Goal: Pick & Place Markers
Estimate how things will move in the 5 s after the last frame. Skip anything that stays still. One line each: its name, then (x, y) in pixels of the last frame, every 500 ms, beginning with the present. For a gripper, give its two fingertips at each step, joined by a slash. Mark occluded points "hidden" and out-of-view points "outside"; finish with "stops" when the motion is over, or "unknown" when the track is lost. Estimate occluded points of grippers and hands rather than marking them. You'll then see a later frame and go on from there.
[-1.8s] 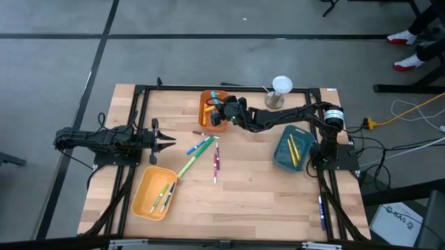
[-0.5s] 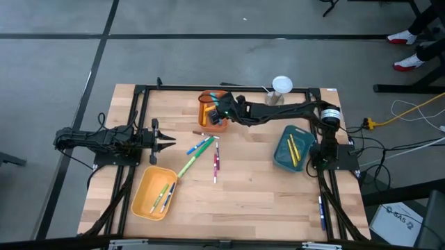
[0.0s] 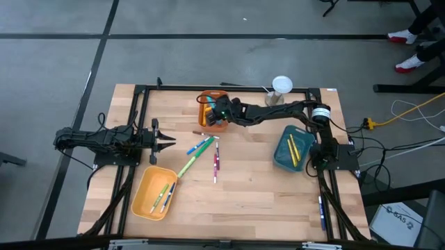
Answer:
teal marker: (213, 106) (211, 116) stops
robot's right gripper: (213, 108)/(216, 106) (206, 108)/(212, 104) (192, 106)/(198, 100) (185, 143)/(185, 132) (200, 152)/(205, 143) (215, 157)/(221, 153) (215, 158)/(220, 155) (216, 158)/(220, 155) (217, 158)/(221, 154) (220, 157)/(222, 155) (217, 162)/(218, 161)

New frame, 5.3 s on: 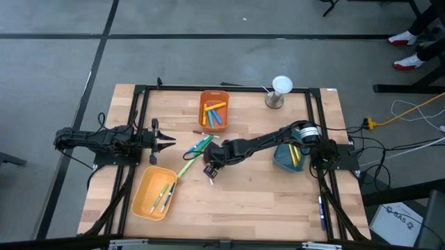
dark red capped marker: hidden (206, 165) (195, 165) (185, 166) (177, 171) (163, 181) (157, 185) (157, 185) (159, 185) (156, 198) (156, 198)
pink marker: (207, 171) (201, 174) (199, 176) stops
robot's right gripper: (212, 166)/(213, 165) (208, 169)/(208, 167) (197, 168)/(198, 166) (186, 167)/(186, 165) (178, 173)/(178, 171) (163, 184)/(163, 182) (156, 189)/(155, 187) (157, 185)/(156, 183) (157, 182)/(156, 179) (161, 185)/(159, 176) (173, 193)/(172, 185)

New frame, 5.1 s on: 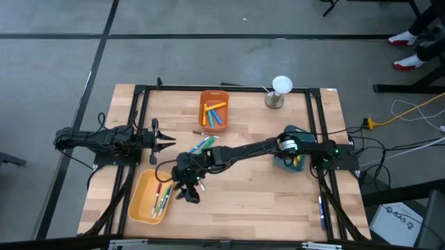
pink marker: (198, 178) (198, 178) (198, 178) hidden hidden hidden (209, 173) hidden hidden hidden hidden
robot's right gripper: (176, 199)/(175, 191) (191, 187)/(193, 179) (193, 176)/(196, 170) (204, 169)/(207, 163) (208, 171)/(211, 165) (209, 174)/(210, 171) (206, 175)/(207, 172) (202, 174)/(203, 173) (202, 174)/(202, 173) (198, 172)/(199, 170) (198, 173)/(198, 172)

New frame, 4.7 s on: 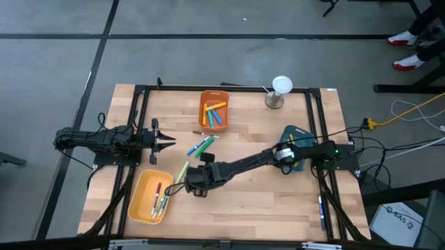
pink marker: hidden hidden hidden hidden hidden (202, 222) (205, 239) (203, 234) (201, 220) (199, 206) (199, 196)
robot's right gripper: (198, 173)/(198, 172) (199, 173)/(199, 172) (204, 174)/(204, 173) (204, 179)/(204, 178) (200, 180)/(200, 180) (204, 173)/(204, 173) (201, 172)/(202, 171) (200, 176)/(200, 175) (199, 193)/(198, 183) (198, 192)/(198, 181) (198, 189)/(198, 179)

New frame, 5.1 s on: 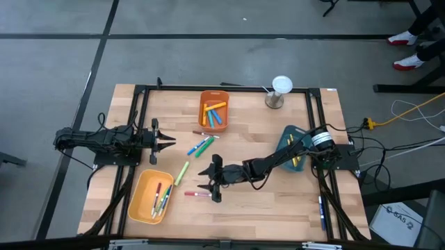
pink marker: (199, 194) (200, 185) (202, 178) (203, 175) (203, 176) (198, 189) (194, 210) (194, 231) (195, 238) stops
robot's right gripper: (198, 187)/(199, 176) (192, 191)/(192, 179) (202, 183)/(204, 173) (203, 178)/(204, 173) (203, 178)/(203, 177) (198, 180)/(198, 180) (197, 182)/(197, 181) (198, 191)/(198, 187) (203, 199)/(202, 189) stops

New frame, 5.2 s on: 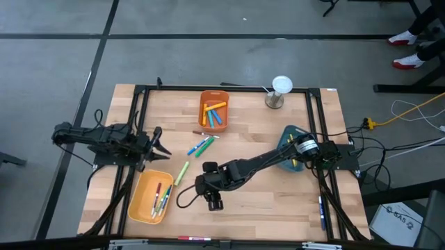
pink marker: (195, 238) (195, 238) (195, 238) (195, 238) (195, 238) (195, 238) (195, 238) (203, 229) (215, 223) (219, 224) (219, 224)
robot's left gripper: (172, 155)/(170, 158) (162, 174)/(157, 178) (170, 200)/(165, 205) (176, 218)/(172, 223) (186, 231)/(182, 235) (187, 245)/(186, 246) (187, 247)/(187, 247) (190, 232)/(190, 232) (192, 217)/(192, 217) (184, 197)/(184, 197) (184, 183)/(184, 184)
robot's right gripper: (205, 197)/(203, 187) (204, 193)/(204, 183) (223, 180)/(223, 172) (236, 178)/(237, 171) (237, 181)/(239, 174) (231, 183)/(234, 176) (231, 183)/(234, 176) (231, 183)/(234, 177) (231, 184)/(234, 177) (224, 204)/(223, 196) (225, 225)/(222, 216)

